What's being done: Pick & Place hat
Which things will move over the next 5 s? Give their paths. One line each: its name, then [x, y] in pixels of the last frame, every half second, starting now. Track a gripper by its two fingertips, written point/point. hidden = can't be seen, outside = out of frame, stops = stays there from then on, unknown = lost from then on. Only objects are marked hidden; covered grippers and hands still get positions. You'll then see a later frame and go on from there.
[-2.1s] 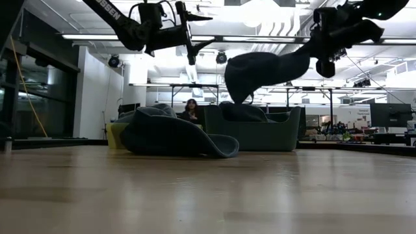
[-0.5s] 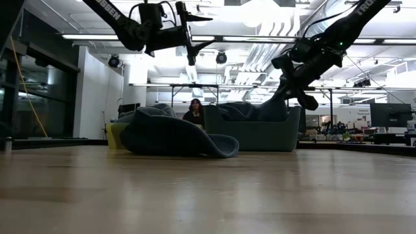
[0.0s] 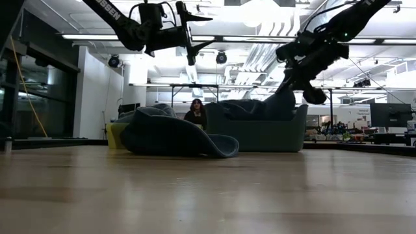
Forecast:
navy blue cap: [260, 112] [261, 109] [262, 109] [262, 109] [263, 110] [263, 110] [263, 110] [262, 112] [252, 115] [249, 116] [248, 116]
robot's right gripper: [276, 94]/[276, 94] [280, 88]/[280, 88] [279, 93]/[280, 94] [277, 88]/[285, 97] [293, 81]/[300, 88] [287, 77]/[287, 77] [280, 78]/[280, 78] [280, 99]/[280, 99] [270, 117]/[270, 117] [266, 128]/[266, 128] [268, 107]/[268, 107]

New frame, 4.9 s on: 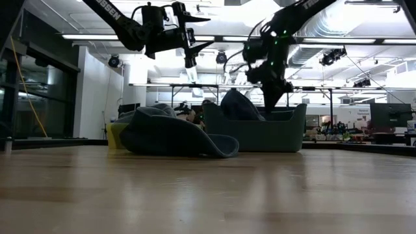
dark blue-grey cap: [174, 135] [174, 135] [174, 135] [174, 135] [174, 135] [174, 135] [174, 135] [174, 135] [174, 135] [174, 136] [179, 125]
robot's left gripper: [214, 41]/[211, 20] [212, 37]/[208, 16] [213, 19]/outside [215, 40]/[214, 7] [166, 81]/[168, 54] [158, 96]/[154, 91] [150, 104]/[143, 104] [142, 122]/[135, 119] [153, 126]/[148, 123] [151, 135]/[147, 133] [150, 127]/[150, 126]
robot's right gripper: [268, 113]/[268, 113] [268, 73]/[268, 73] [285, 53]/[285, 53] [292, 56]/[292, 56] [306, 50]/[306, 50] stops

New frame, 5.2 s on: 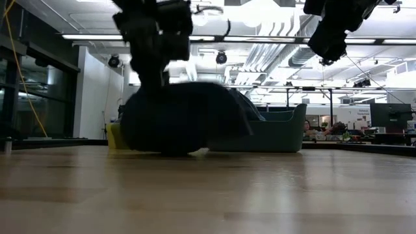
dark blue-grey cap: [182, 117] [205, 71] [228, 25] [240, 11] [250, 5] hidden hidden [285, 4] stops
robot's left gripper: [159, 104]/[159, 104] [194, 9]/[194, 8] outside outside outside outside outside outside outside stops
robot's right gripper: [308, 45]/[308, 46] [330, 0]/[330, 0] outside outside outside outside/[296, 11] outside outside outside outside outside

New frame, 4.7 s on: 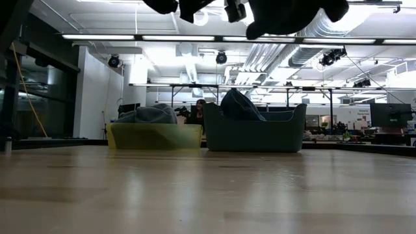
dark blue-grey cap: [286, 5] [285, 8] [284, 12] [284, 17] [286, 22] [284, 28] [278, 38] [273, 51] [261, 62] [277, 57] [283, 68]
robot's left gripper: outside outside outside outside outside [254, 18]/outside [242, 32]/[241, 15] [230, 33]/[228, 18] [228, 26]/[223, 11] [227, 23]/[221, 7] [227, 23]/[221, 7]
robot's right gripper: outside/[306, 1] outside outside outside outside/[314, 0] outside [315, 2]/[315, 2] [299, 21]/[299, 21] [284, 33]/[284, 33] [300, 27]/[300, 27] [303, 41]/[304, 41]

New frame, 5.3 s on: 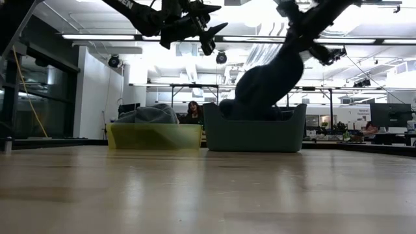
dark blue-grey cap: [268, 83] [248, 79] [243, 75] [247, 87] [251, 98] [255, 110] [256, 104] [257, 108] stops
robot's right gripper: [279, 57]/[279, 57] [253, 59]/[253, 60] [254, 52]/[254, 52] [262, 74]/[262, 74] [263, 97]/[263, 97] [267, 100]/[271, 102] [275, 83]/[282, 89] [282, 74]/[282, 74] [274, 77]/[274, 77] [273, 88]/[273, 88] [266, 109]/[266, 109]

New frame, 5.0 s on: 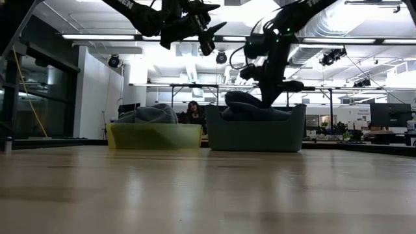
dark blue-grey cap: [257, 109] [257, 116] [255, 117] stops
robot's left gripper: [225, 22]/[220, 6] [225, 21]/[218, 5] [224, 20]/[217, 4] [213, 10]/outside [190, 22]/[187, 6] [171, 27]/[166, 10] [135, 42]/[133, 23] [119, 76]/[120, 59] [118, 77]/[119, 62] [116, 83]/[116, 66] [113, 87]/[114, 70]
robot's right gripper: [266, 109]/[266, 109] [266, 132]/[266, 132] [262, 121]/[262, 121] [260, 97]/[260, 97] [257, 43]/[257, 43] [273, 45]/[273, 45] [291, 37]/[291, 37] [299, 43]/[299, 43] [311, 50]/[311, 50] [319, 39]/[319, 39] [318, 56]/[318, 56]

